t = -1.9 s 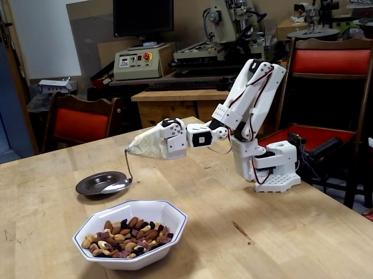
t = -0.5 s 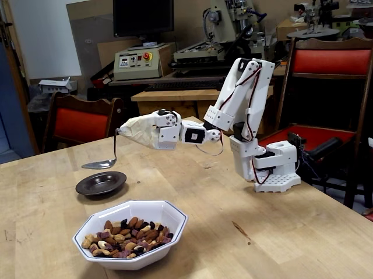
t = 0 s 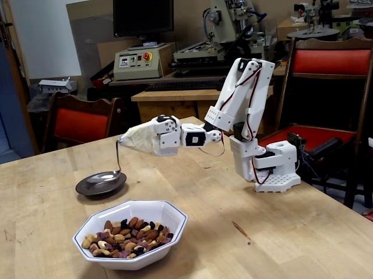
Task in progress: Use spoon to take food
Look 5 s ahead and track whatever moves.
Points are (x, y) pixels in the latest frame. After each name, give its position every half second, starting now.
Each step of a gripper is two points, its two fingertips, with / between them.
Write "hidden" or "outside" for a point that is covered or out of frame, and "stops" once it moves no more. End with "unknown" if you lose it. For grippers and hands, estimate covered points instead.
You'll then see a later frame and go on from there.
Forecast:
bent metal spoon: (109, 169) (115, 177) (123, 186) (132, 194) (140, 202) (145, 208) (149, 214) (151, 214) (151, 211) (151, 209) (155, 212)
gripper: (121, 132)/(121, 132) (122, 139)/(122, 139) (131, 150)/(131, 150) (143, 157)/(143, 157) (144, 158)/(144, 158) (152, 183)/(152, 183) (153, 188)/(153, 188) (147, 177)/(147, 177) (149, 181)/(149, 181) (149, 174)/(149, 174) (153, 177)/(153, 177)

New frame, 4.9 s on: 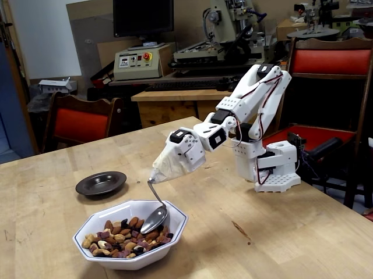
bent metal spoon: (154, 212) (155, 212) (155, 212) (146, 219) (129, 229) (122, 228) (115, 227) (112, 226) (114, 221) (111, 217) (106, 211)
small portion of nuts and dried fruit: (124, 240) (124, 240) (124, 240) (124, 240) (118, 239) (112, 237) (107, 236) (104, 235) (105, 231) (103, 227) (98, 221)
gripper: (153, 175)/(153, 175) (153, 177)/(153, 177) (153, 177)/(153, 177) (151, 197)/(151, 197) (132, 209)/(132, 209) (123, 205)/(123, 205) (116, 186)/(116, 186) (115, 183)/(115, 183) (119, 179)/(119, 179) (118, 174)/(118, 174) (118, 174)/(118, 174)

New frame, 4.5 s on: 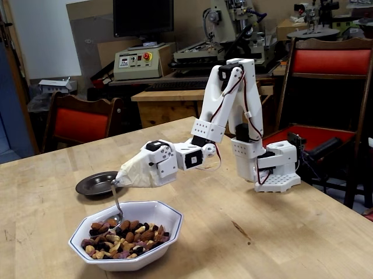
bent metal spoon: (111, 217) (106, 211) (101, 206) (96, 200) (92, 191) (92, 181) (95, 170) (99, 162) (101, 159) (103, 157) (104, 156)
small portion of nuts and dried fruit: (103, 227) (98, 221) (93, 215) (87, 209) (85, 199) (85, 188) (88, 176) (94, 168) (96, 165) (98, 163) (100, 161)
gripper: (118, 174)/(118, 174) (118, 174)/(118, 174) (108, 168)/(108, 168) (100, 161)/(100, 161) (96, 154)/(96, 154) (95, 147)/(95, 147) (98, 138)/(98, 138) (102, 132)/(102, 132) (103, 131)/(103, 131) (106, 128)/(106, 128) (106, 128)/(106, 128)

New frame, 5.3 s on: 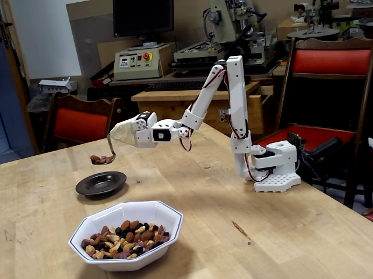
bent metal spoon: (105, 155) (106, 152) (108, 150) (108, 149) (108, 149) (105, 150) (103, 150) (104, 148) (104, 146) (104, 145) (101, 148)
small portion of nuts and dried fruit: (101, 160) (103, 158) (105, 156) (105, 156) (105, 158) (103, 163) (102, 168) (102, 173) (102, 177) (102, 182) (102, 184)
gripper: (106, 128)/(106, 128) (106, 128)/(106, 128) (107, 129)/(107, 129) (107, 129)/(107, 129) (103, 133)/(103, 133) (101, 135)/(101, 135) stops

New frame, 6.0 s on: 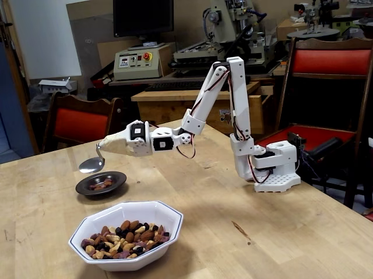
bent metal spoon: (94, 162) (89, 180) (90, 190) (89, 191) (87, 185) (96, 173) (108, 163) (115, 161) (121, 166) (123, 162) (124, 158)
gripper: (96, 145)/(96, 145) (96, 155)/(96, 155) (98, 158)/(98, 158) (97, 157)/(97, 157) (94, 142)/(94, 142) (111, 136)/(111, 136) (122, 128)/(122, 128) (125, 123)/(125, 123) (128, 128)/(128, 128) (132, 119)/(132, 119) (132, 117)/(132, 117)

